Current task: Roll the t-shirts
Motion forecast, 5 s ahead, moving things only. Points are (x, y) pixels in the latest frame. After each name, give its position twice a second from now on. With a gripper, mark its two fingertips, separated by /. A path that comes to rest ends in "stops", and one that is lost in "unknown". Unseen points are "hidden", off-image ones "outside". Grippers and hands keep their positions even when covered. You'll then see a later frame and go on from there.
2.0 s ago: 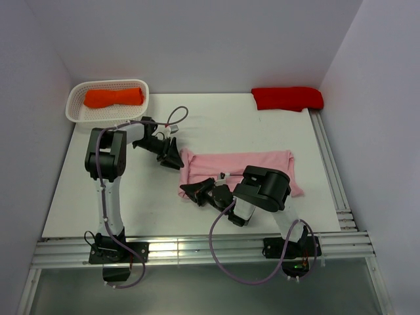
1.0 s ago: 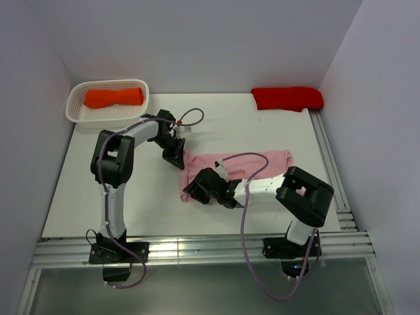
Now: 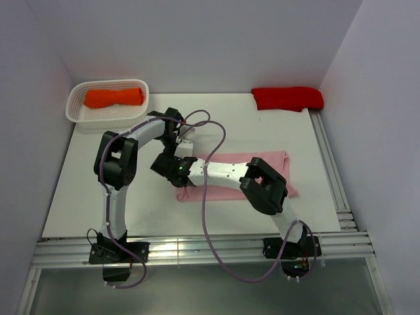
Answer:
robot's left gripper: (180, 168)/(180, 168) (181, 168)/(181, 168) (181, 168)/(181, 168) (180, 157)/(190, 159) (171, 157)/(180, 157) (182, 171)/(189, 170) (190, 169)/(190, 169) stops
robot's right gripper: (176, 174)/(183, 175) (174, 176)/(181, 176) (179, 179)/(181, 179) (184, 185)/(185, 185) (190, 183)/(191, 183) (187, 183)/(188, 184) (186, 183)/(187, 183) (187, 185)/(190, 187) (186, 198)/(188, 199) (189, 206)/(196, 207) (173, 185)/(182, 186)

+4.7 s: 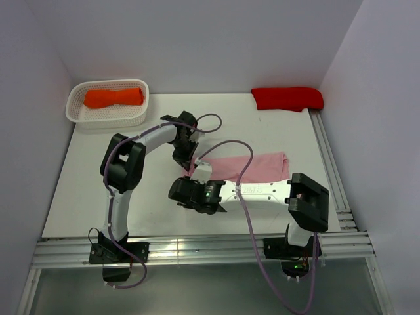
pink t-shirt: (238, 180) (238, 180) (237, 180) (237, 180) (237, 180) (239, 179) (236, 180) (235, 180) (234, 180) (228, 171) (228, 169)
robot's left gripper: (188, 170)/(188, 170) (187, 170)/(187, 170) (186, 169)/(186, 169) (186, 169)/(186, 169) (184, 167)/(189, 169) (184, 151)/(195, 154) (177, 168)/(186, 168) (184, 166)/(192, 166) (185, 161)/(193, 164) (180, 159)/(182, 159) (174, 146)/(185, 151)
robot's right gripper: (182, 197)/(190, 199) (175, 179)/(183, 180) (178, 175)/(186, 175) (180, 177)/(187, 177) (185, 179)/(185, 179) stops

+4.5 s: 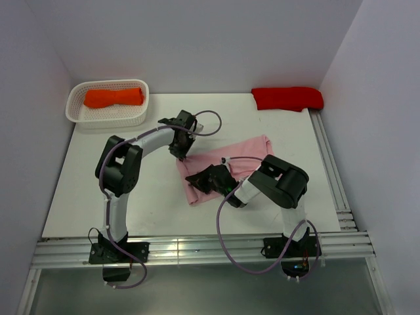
robot's left gripper: (180, 158)/(182, 160) (173, 144)/(185, 150) (167, 163)/(178, 164) (176, 164)/(184, 163) (178, 162)/(185, 161) (183, 161)/(185, 161) (185, 161)/(186, 161) (185, 161)/(186, 161) (185, 161)/(186, 161) (185, 161)/(187, 161) (179, 156)/(189, 158)
robot's right gripper: (188, 179)/(188, 179) (186, 179)/(186, 179) (183, 174)/(183, 174) (183, 174)/(183, 174) (184, 175)/(184, 175) (188, 174)/(191, 179) (193, 178)/(197, 180) (182, 173)/(187, 173) (179, 180)/(186, 179) (185, 184)/(192, 183) (183, 186)/(184, 186)

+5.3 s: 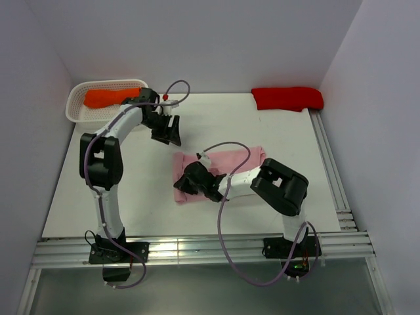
robot's left gripper: (170, 144)/(181, 145) (167, 164)/(176, 164) (178, 164)/(179, 164) (179, 163)/(179, 163) (179, 163)/(179, 163) (179, 163)/(180, 163) (176, 163)/(181, 164) (174, 161)/(184, 163) (168, 153)/(178, 153) (175, 162)/(182, 162) (182, 163)/(182, 163)
robot's right gripper: (176, 185)/(177, 185) (173, 184)/(174, 185) (174, 183)/(176, 186) (172, 181)/(181, 186) (173, 174)/(179, 176) (173, 174)/(178, 175) (174, 179)/(182, 179) (178, 181)/(178, 181) (180, 181)/(180, 181) (176, 180)/(177, 181) (175, 177)/(181, 181)

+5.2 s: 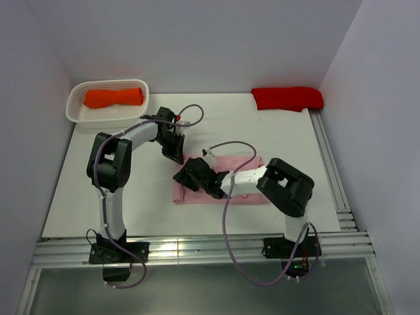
robot's left gripper: (182, 163)/(182, 163) (180, 162)/(180, 162) (180, 162)/(180, 162) (180, 162)/(180, 162) (180, 162)/(180, 162) (180, 162)/(180, 162) (180, 162)/(180, 162) (180, 162)/(180, 162) (180, 162)/(180, 162) (179, 162)/(181, 162) (176, 153)/(188, 156)
robot's right gripper: (174, 177)/(182, 182) (199, 187)/(206, 189) (208, 182)/(214, 183) (211, 178)/(217, 180) (213, 181)/(214, 181) (212, 185)/(212, 185) (205, 185)/(215, 186) (177, 174)/(185, 174) (170, 174)/(178, 175) (174, 178)/(181, 179) (179, 180)/(179, 180)

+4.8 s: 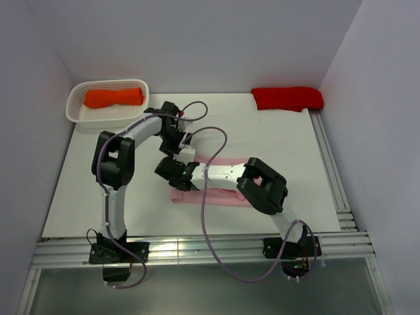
robot's left gripper: (174, 158)/(186, 161) (170, 155)/(180, 156) (177, 163)/(185, 163) (183, 163)/(184, 163) (183, 162)/(183, 162) (179, 157)/(179, 157) (179, 157)/(179, 157) (179, 157)/(179, 157) (179, 157)/(179, 157) (174, 148)/(186, 151) (171, 158)/(180, 158)
robot's right gripper: (178, 179)/(178, 180) (177, 179)/(178, 179) (179, 183)/(179, 184) (180, 183)/(180, 183) (183, 183)/(190, 186) (174, 171)/(184, 172) (172, 166)/(181, 166) (169, 170)/(178, 169) (177, 175)/(181, 175) (182, 178)/(185, 178) (180, 173)/(182, 174)

